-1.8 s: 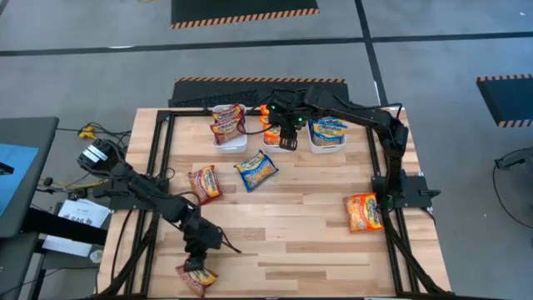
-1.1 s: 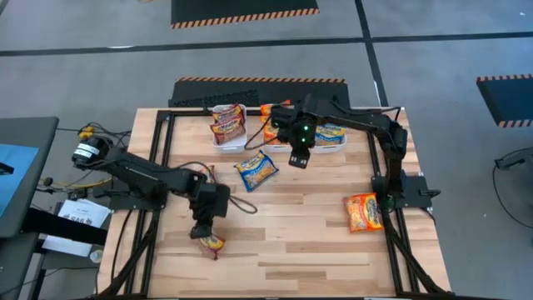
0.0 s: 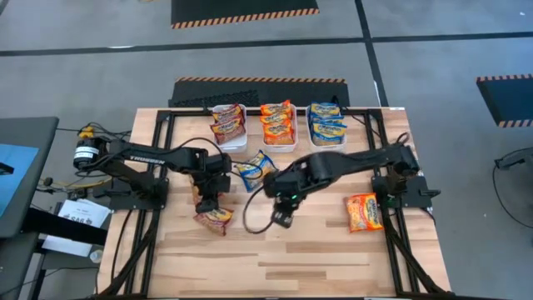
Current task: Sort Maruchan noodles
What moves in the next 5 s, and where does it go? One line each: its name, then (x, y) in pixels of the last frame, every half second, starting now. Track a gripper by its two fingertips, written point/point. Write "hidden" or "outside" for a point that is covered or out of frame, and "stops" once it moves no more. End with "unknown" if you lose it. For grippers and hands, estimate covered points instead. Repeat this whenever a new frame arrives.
dark red noodle packet: (214, 220) (217, 217) (220, 217) (223, 216) (227, 213) (231, 210) (233, 210) (236, 209) (239, 193) (242, 173) (235, 141)
robot's left gripper: (219, 209)/(219, 209) (221, 207)/(221, 207) (225, 206)/(225, 206) (226, 207)/(226, 207) (229, 206)/(229, 206) (237, 205)/(237, 205) (237, 206)/(237, 206) (234, 207)/(233, 209) (229, 191)/(227, 195) (222, 160)/(221, 164) (219, 141)/(220, 144)
robot's right gripper: (277, 212)/(281, 201) (250, 224)/(253, 213) (240, 222)/(242, 212) (238, 213)/(241, 202) (241, 216)/(242, 205) (242, 218)/(243, 207) (244, 210)/(244, 209) (249, 210)/(249, 210) (249, 204)/(249, 203) (247, 177)/(247, 177) (246, 137)/(246, 137)

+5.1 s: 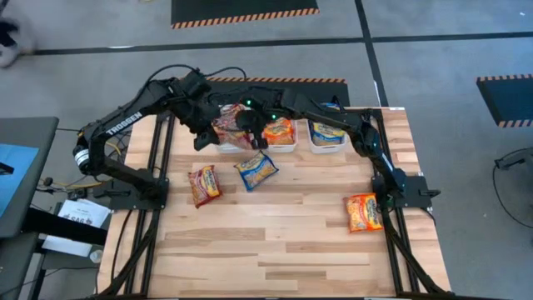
robot's left gripper: (219, 139)/(219, 143) (221, 136)/(222, 139) (220, 135)/(221, 138) (220, 134)/(221, 138) (221, 134)/(221, 138) (219, 133)/(221, 136) (215, 132)/(217, 135) (209, 143)/(211, 146) (208, 160)/(210, 163) (205, 168)/(206, 172) (207, 169)/(207, 173)
robot's right gripper: (243, 131)/(243, 131) (233, 124)/(233, 124) (230, 126)/(230, 126) (233, 130)/(233, 130) (234, 126)/(234, 126) (240, 132)/(240, 129) (246, 132)/(247, 124) (277, 131)/(278, 123) (288, 131)/(292, 124) (302, 153)/(309, 147) (340, 192)/(349, 188)

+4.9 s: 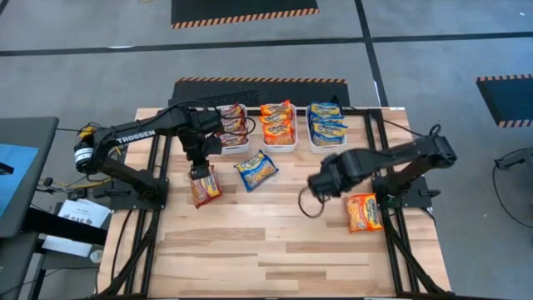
orange noodle packet: (363, 212) (363, 212) (363, 212) (363, 213) (363, 214) (360, 215) (347, 217) (334, 219) (326, 221) stops
robot's left gripper: (206, 169)/(207, 173) (207, 169)/(207, 173) (209, 169)/(209, 173) (209, 168)/(209, 172) (209, 168)/(209, 172) (209, 168)/(209, 172) (211, 168)/(211, 172) (211, 168)/(211, 172) (215, 166)/(215, 170) stops
robot's right gripper: (335, 186)/(344, 181) (348, 210)/(360, 205) (352, 218)/(364, 214) (349, 219)/(361, 215) (354, 219)/(366, 216) (343, 224)/(351, 221) (315, 226)/(322, 224) (321, 222)/(327, 220) (342, 218)/(350, 214) (344, 212)/(353, 211) (337, 210)/(344, 210)

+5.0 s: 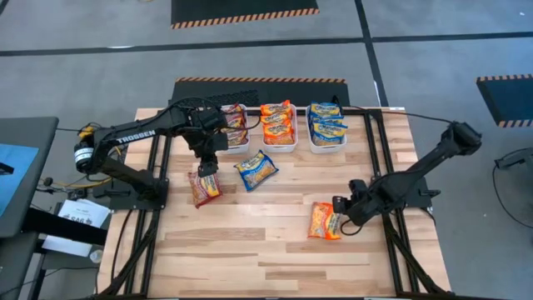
orange noodle packet: (326, 221) (326, 221) (325, 223) (316, 226) (303, 186) (290, 146) (282, 124) (282, 128) (282, 132) stops
robot's right gripper: (337, 210)/(344, 210) (334, 216)/(342, 217) (332, 220)/(335, 220) (327, 219)/(327, 219) (318, 193)/(318, 193) (302, 145)/(302, 145) (287, 117)/(287, 117) (284, 124)/(284, 123) (278, 131)/(278, 131) (279, 131)/(279, 128) (282, 128)/(282, 124)

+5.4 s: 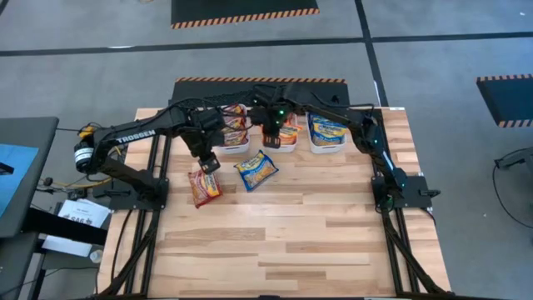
robot's left gripper: (211, 161)/(213, 165) (200, 156)/(202, 160) (192, 148)/(195, 152) (192, 148)/(195, 152) (192, 148)/(195, 151) (192, 148)/(195, 151) (192, 148)/(195, 151) (192, 148)/(195, 151) (192, 148)/(195, 151) (189, 150)/(192, 154) (182, 154)/(185, 157)
robot's right gripper: (265, 136)/(265, 132) (262, 139)/(263, 135) (270, 144)/(270, 141) (272, 145)/(273, 141) (268, 142)/(269, 138) (276, 122)/(278, 119) (286, 129)/(288, 126) (277, 133)/(279, 130) (280, 128)/(282, 124) (286, 121)/(288, 117) (291, 138)/(293, 134)

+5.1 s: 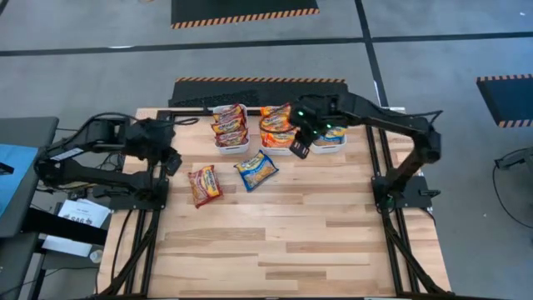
blue noodle packet: (256, 170) (256, 170) (256, 170) (256, 170) (256, 170) (256, 170) (256, 171) (258, 172) (260, 174) (271, 162) (285, 146)
robot's left gripper: (179, 153)/(182, 156) (174, 160)/(177, 163) (178, 165)/(181, 169) (183, 164)/(185, 168) stops
robot's right gripper: (294, 140)/(296, 137) (289, 162)/(291, 159) (251, 169)/(253, 164) (238, 130)/(239, 118) (251, 157)/(250, 147) (249, 168)/(249, 157) (251, 166)/(251, 155) (254, 171)/(253, 161) (254, 171)/(254, 170) (258, 168)/(258, 168) (284, 145)/(284, 145)

